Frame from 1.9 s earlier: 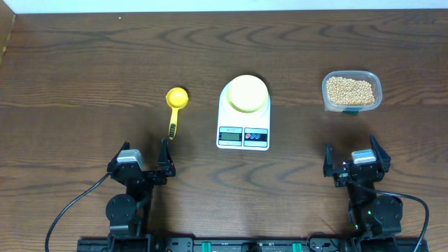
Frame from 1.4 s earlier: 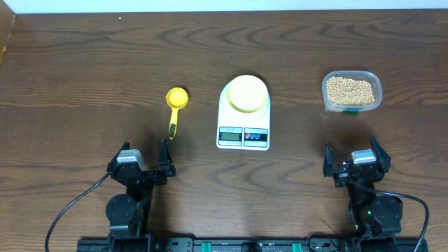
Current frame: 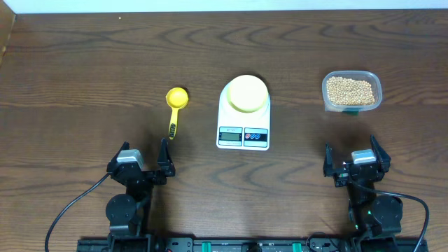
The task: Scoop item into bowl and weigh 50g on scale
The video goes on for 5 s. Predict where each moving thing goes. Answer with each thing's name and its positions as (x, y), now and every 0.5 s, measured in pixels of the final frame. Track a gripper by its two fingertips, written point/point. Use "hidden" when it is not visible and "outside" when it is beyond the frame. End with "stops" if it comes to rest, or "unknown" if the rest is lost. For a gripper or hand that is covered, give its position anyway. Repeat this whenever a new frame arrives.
robot's left gripper: (130, 143)/(165, 141) (131, 145)/(166, 143) (135, 112)/(169, 106) (148, 110)/(173, 106) (176, 117)/(179, 117) (170, 112)/(183, 113) (170, 111)/(186, 112) (169, 111)/(187, 112) (172, 109)/(185, 109) (175, 108)/(183, 108) (171, 85)/(179, 85)

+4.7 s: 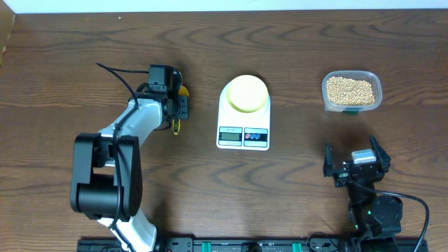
yellow measuring scoop: (178, 104) (178, 104) (178, 103) (179, 103) (176, 104) (166, 109) (159, 111) (161, 111) (167, 111) stops
robot's left gripper: (175, 106)/(182, 106) (164, 87)/(184, 84) (165, 106)/(191, 102) (170, 111)/(187, 110) (173, 113)/(181, 112) (160, 121)/(167, 120) (148, 124)/(161, 119) (160, 121)/(173, 118) (162, 118)/(174, 116) (166, 116)/(174, 115) (166, 116)/(174, 115)

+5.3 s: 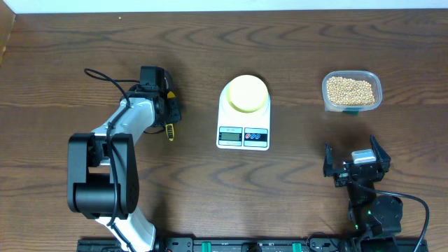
yellow measuring scoop: (167, 111) (166, 97) (160, 67) (154, 50) (152, 42) (154, 31) (165, 34) (172, 38) (174, 37) (183, 39) (199, 42)
robot's left gripper: (167, 116)/(173, 115) (169, 114)/(173, 113) (161, 72)/(165, 70) (159, 55)/(161, 52) (158, 47)/(160, 45) (161, 34)/(162, 31) (174, 36)/(173, 33) (181, 40)/(180, 37) (183, 40)/(182, 36) (192, 41)/(191, 38) (207, 44)/(207, 41)
robot's right gripper: (328, 144)/(368, 137) (328, 144)/(368, 137) (328, 144)/(368, 137) (328, 144)/(368, 137) (336, 134)/(382, 128) (332, 74)/(382, 58) (290, 34)/(322, 5) (278, 31)/(299, 15) outside (245, 29)/(269, 24) (229, 42)/(238, 40)

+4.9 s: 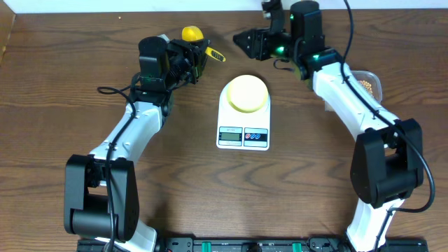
yellow measuring scoop: (199, 41) (197, 43) (195, 45) (199, 46) (199, 43) (200, 43) (202, 40) (213, 36) (282, 24) (355, 64) (365, 82)
robot's left gripper: (207, 44)/(207, 41) (202, 45)/(202, 42) (201, 45)/(200, 42) (205, 46)/(204, 43) (208, 44)/(206, 40) (210, 44)/(209, 40) (214, 49)/(211, 36) (209, 53)/(212, 31) (189, 48)/(197, 31) stops
robot's right gripper: (234, 39)/(244, 37) (214, 45)/(224, 40) (207, 52)/(219, 45) (209, 52)/(215, 48) (210, 50)/(215, 47) (210, 48)/(212, 47) (212, 45)/(212, 45) (226, 40)/(226, 40) (296, 25)/(296, 25) (368, 64)/(368, 64) (366, 77)/(366, 77)

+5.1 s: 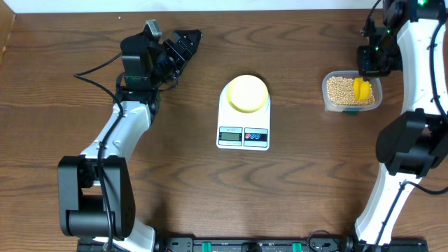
robot's left gripper: (188, 48)/(199, 33) (188, 49)/(199, 33) (188, 52)/(199, 36) (185, 51)/(203, 37) (179, 62)/(205, 55) (190, 91)/(218, 90) (216, 117)/(241, 134) (239, 122)/(258, 144) (246, 128)/(257, 155) (239, 134)/(245, 162) (235, 143)/(236, 172)
robot's right gripper: (365, 77)/(365, 77) (364, 80)/(367, 80) (360, 77)/(370, 76) (348, 77)/(382, 76) stops

